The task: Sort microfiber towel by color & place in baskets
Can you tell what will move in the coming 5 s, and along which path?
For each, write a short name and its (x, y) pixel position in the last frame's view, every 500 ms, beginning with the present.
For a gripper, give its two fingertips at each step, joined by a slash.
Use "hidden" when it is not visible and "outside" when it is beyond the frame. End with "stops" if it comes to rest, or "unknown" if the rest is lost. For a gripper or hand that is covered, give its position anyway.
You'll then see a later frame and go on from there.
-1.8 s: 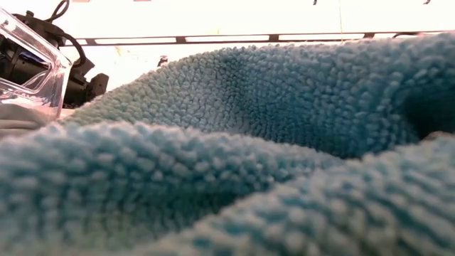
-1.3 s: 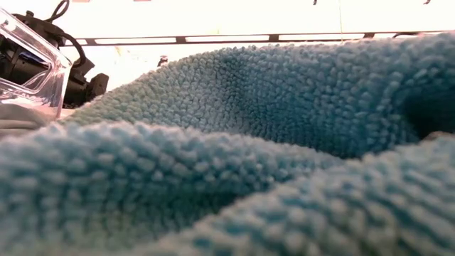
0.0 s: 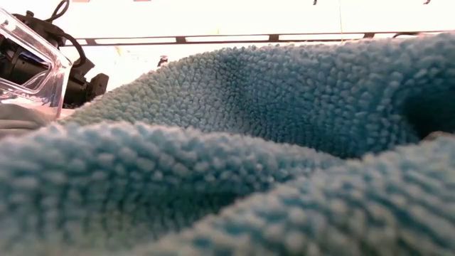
left gripper: (125, 112)/(123, 118) (125, 112)/(123, 118) (125, 112)/(123, 118) (125, 112)/(123, 118) (126, 105)/(124, 112) (128, 96)/(126, 103) (131, 82)/(130, 89) (134, 70)/(132, 78) (133, 50)/(133, 60) (133, 31)/(133, 41) (133, 32)/(133, 42)
right gripper: outside outside outside outside outside outside outside (330, 87)/(337, 90) (309, 76)/(317, 80) (288, 65)/(297, 70) (266, 72)/(284, 74)

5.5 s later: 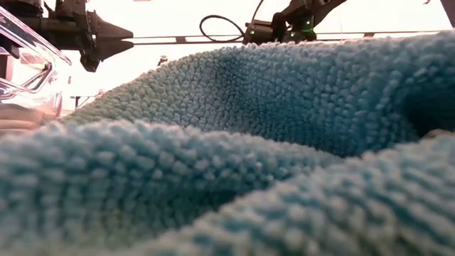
light gray microfiber towel: hidden hidden hidden hidden hidden hidden hidden (269, 63) (293, 51) (333, 38) (370, 34)
right gripper: (255, 82)/(277, 84) (249, 84)/(273, 86) (242, 100)/(263, 102) (244, 112)/(254, 113) (246, 102)/(250, 103) (250, 76)/(254, 78) (258, 46)/(263, 47) (267, 16)/(272, 17) outside outside outside

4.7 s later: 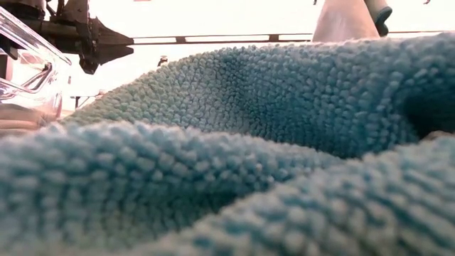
light gray microfiber towel: (348, 34) (384, 34) (397, 65) hidden hidden hidden hidden hidden hidden hidden hidden
left gripper: (134, 41)/(134, 50) (134, 41)/(134, 50) (134, 41)/(134, 50) (134, 44)/(134, 54) (134, 47)/(134, 56) (134, 47)/(134, 57) (134, 48)/(134, 57) (134, 48)/(134, 57) (134, 50)/(134, 60) (142, 55)/(141, 65) (152, 59)/(152, 69)
right gripper: outside outside (389, 4)/(396, 2) (380, 34)/(400, 35) (363, 30)/(386, 34) (332, 23)/(349, 29) (341, 42)/(361, 46) (331, 56)/(353, 58) (300, 61)/(322, 63) (280, 65)/(301, 68) (268, 66)/(289, 70)

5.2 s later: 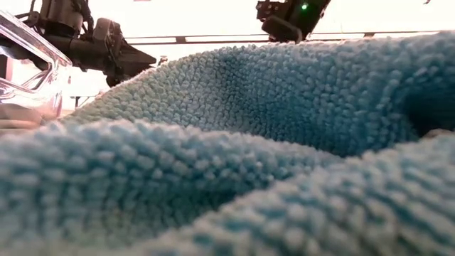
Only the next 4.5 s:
right gripper: (263, 65)/(284, 70) (268, 75)/(290, 77) (265, 81)/(288, 82) (258, 81)/(280, 84) (250, 87)/(272, 90) (248, 98)/(269, 100) (248, 101)/(269, 104) (253, 105)/(273, 107) (255, 106)/(274, 109) (260, 113)/(273, 115)

